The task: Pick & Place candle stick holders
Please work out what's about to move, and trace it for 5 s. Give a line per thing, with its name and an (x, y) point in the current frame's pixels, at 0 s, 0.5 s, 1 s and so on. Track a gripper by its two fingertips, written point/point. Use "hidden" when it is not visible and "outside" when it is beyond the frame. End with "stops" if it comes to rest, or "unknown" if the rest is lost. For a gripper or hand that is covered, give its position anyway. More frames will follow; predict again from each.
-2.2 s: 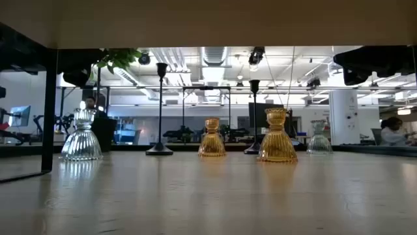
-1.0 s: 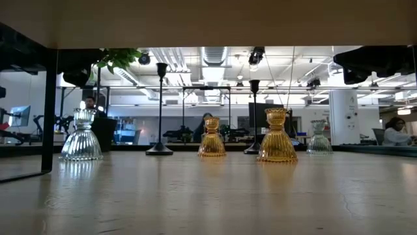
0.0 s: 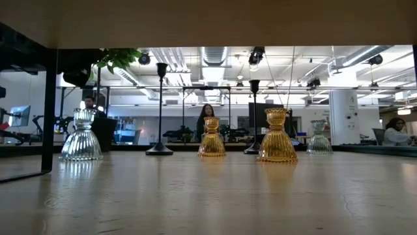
right gripper: outside outside outside outside outside (315, 86)/(324, 82) (318, 78)/(326, 77) (321, 70)/(328, 72) (317, 67)/(324, 70) (313, 65)/(320, 69) (313, 66)/(319, 69)

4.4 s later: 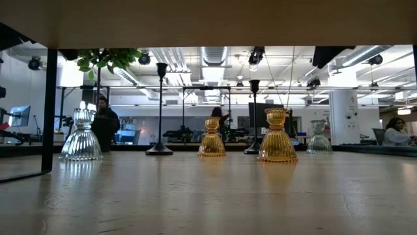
left gripper: outside outside outside outside outside (139, 61)/(136, 67) (148, 71)/(142, 76) (157, 81)/(147, 84) (162, 93)/(151, 95) (156, 80)/(146, 86) (147, 65)/(139, 74)
right gripper: (313, 65)/(320, 69) (313, 66)/(319, 69) (313, 66)/(319, 69) (313, 66)/(319, 69) (313, 66)/(319, 69) (313, 66)/(319, 69) (313, 66)/(319, 69) (313, 66)/(319, 69) (313, 66)/(319, 69) (314, 80)/(320, 82) (316, 97)/(323, 98)

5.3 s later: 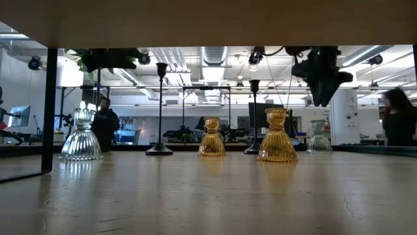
right gripper: (317, 106)/(324, 107) (317, 117)/(326, 117) (320, 125)/(325, 125) (318, 121)/(323, 121) outside outside outside outside outside outside outside

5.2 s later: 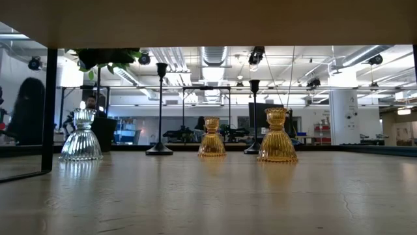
amber ribbed glass candle holder: (277, 136) (277, 136) (277, 136) (277, 136) (277, 136) (283, 133) (257, 74) hidden hidden hidden hidden
right gripper: outside outside (278, 79)/(282, 78) (277, 97)/(282, 97) (275, 115)/(282, 115) (281, 112)/(288, 112) (259, 52)/(265, 52) outside outside outside outside

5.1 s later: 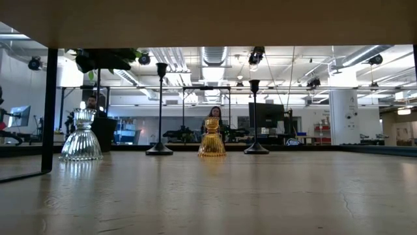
left gripper: (136, 58)/(130, 68) (136, 58)/(130, 68) (136, 58)/(130, 68) (136, 58)/(130, 68) (136, 58)/(130, 68) (100, 68)/(92, 76) (86, 89)/(78, 93) (86, 109)/(78, 110) (85, 113)/(78, 114) (85, 110)/(78, 111) outside

